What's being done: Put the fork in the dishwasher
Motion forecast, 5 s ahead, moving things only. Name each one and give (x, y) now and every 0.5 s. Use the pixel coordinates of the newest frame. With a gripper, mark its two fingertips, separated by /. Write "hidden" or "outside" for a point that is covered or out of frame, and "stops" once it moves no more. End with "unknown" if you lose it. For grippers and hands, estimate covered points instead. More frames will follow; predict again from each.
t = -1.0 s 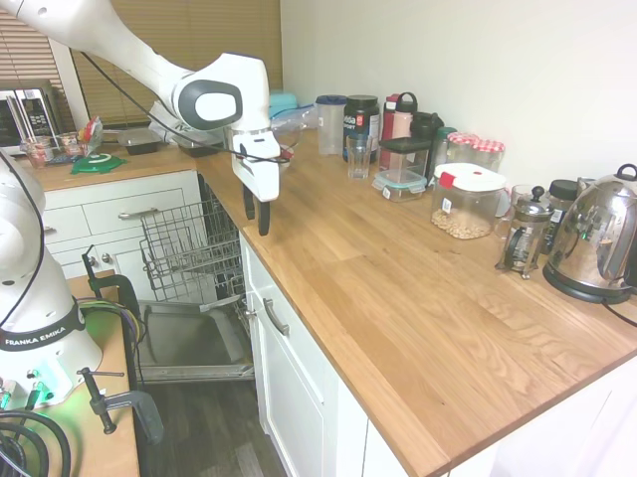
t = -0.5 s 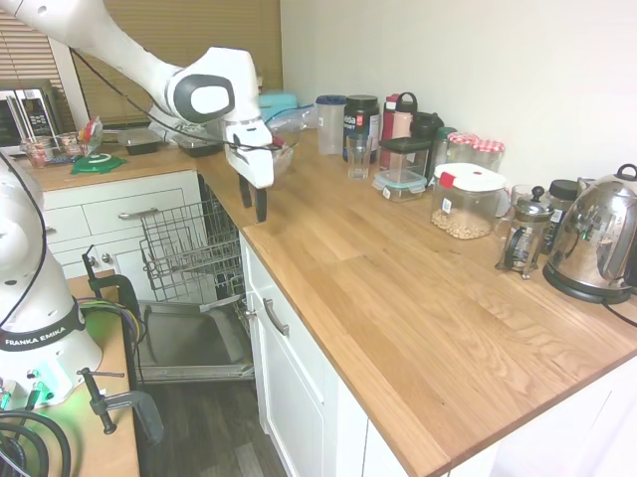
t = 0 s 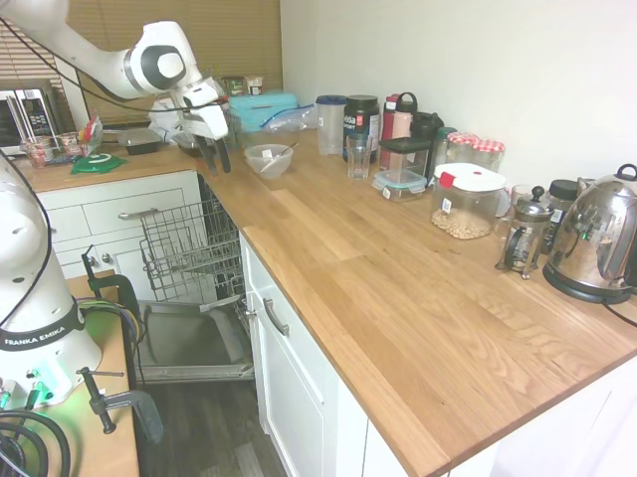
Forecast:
silver fork: (278, 158) (278, 158) (278, 158) (277, 158) (276, 155) (273, 149) (271, 143) (252, 150) (213, 173) (198, 206) (198, 230)
gripper: (231, 172)/(217, 167) (246, 151)/(231, 143) (275, 150)/(262, 142) (288, 161)/(278, 153) (279, 162)/(272, 157) (280, 161)/(277, 158) (280, 156)/(280, 156) (254, 125)/(254, 125) (206, 150)/(206, 150) (196, 221)/(196, 221) (197, 235)/(197, 235)

